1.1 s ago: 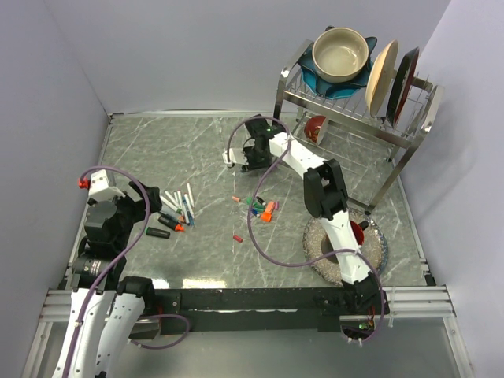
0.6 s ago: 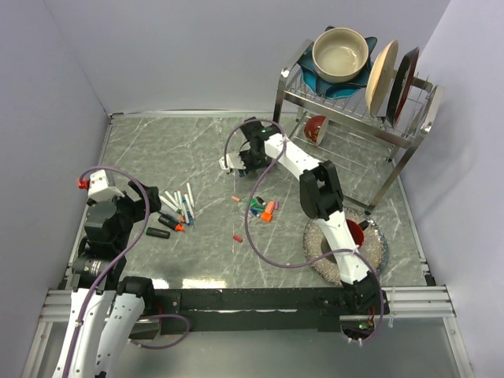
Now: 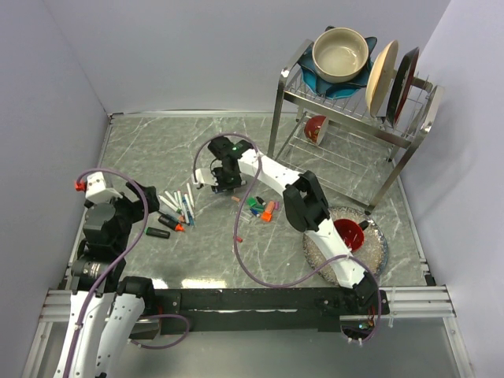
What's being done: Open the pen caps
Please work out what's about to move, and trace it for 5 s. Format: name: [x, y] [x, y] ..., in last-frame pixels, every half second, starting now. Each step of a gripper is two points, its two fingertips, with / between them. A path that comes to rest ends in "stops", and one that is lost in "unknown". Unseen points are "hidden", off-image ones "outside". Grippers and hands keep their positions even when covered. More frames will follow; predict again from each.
white pen body: [231, 185] [232, 186] [233, 187] [231, 189] [229, 190] [229, 194] [229, 196] [232, 197] [231, 196] [232, 198] [233, 211]
blue pen cap: [215, 189] [217, 188] [218, 186] [217, 184] [215, 182] [215, 185] [215, 187] [218, 187] [217, 186] [209, 183] [155, 165]
robot's left gripper: [126, 198]/[152, 187] [123, 198]/[150, 186] [157, 214]/[171, 199] [185, 212]/[190, 194] [205, 185]/[212, 171] [210, 186]/[215, 179] [216, 182]/[217, 181] [219, 181]/[219, 179] [218, 182]/[220, 178] [217, 180]/[218, 180] [155, 163]/[155, 162]
robot's right gripper: [231, 190]/[230, 186] [234, 188]/[234, 186] [235, 187]/[235, 187] [237, 182]/[237, 182] [230, 190]/[230, 190] [229, 194]/[229, 194] [229, 195]/[229, 195] [224, 201]/[226, 196] [222, 201]/[222, 200] [221, 202]/[222, 201] [229, 218]/[230, 217]

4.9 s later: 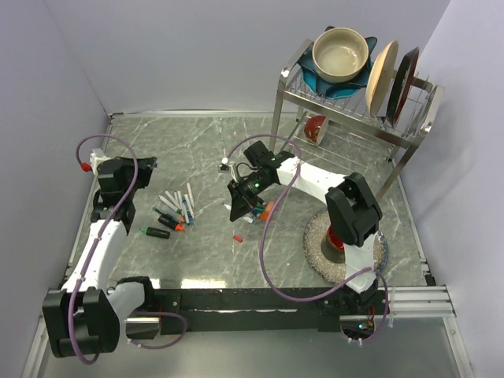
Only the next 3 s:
white pen body: [239, 213] [217, 202] [193, 205] [192, 205] hidden hidden [192, 205]
blue pen cap: [155, 165] hidden [156, 188] hidden [224, 216] [238, 198] [239, 198]
robot's left gripper: [154, 160]/[154, 159] [150, 170]/[151, 169] [156, 181]/[156, 180] [199, 199]/[200, 199] [227, 214]/[228, 213] [232, 211]/[237, 208] [219, 190]/[235, 184]
robot's right gripper: [231, 219]/[231, 219] [210, 207]/[211, 206] [195, 195]/[203, 193] [243, 182]/[248, 174] [268, 193]/[272, 181] [276, 189]/[281, 178] [292, 190]/[304, 170]

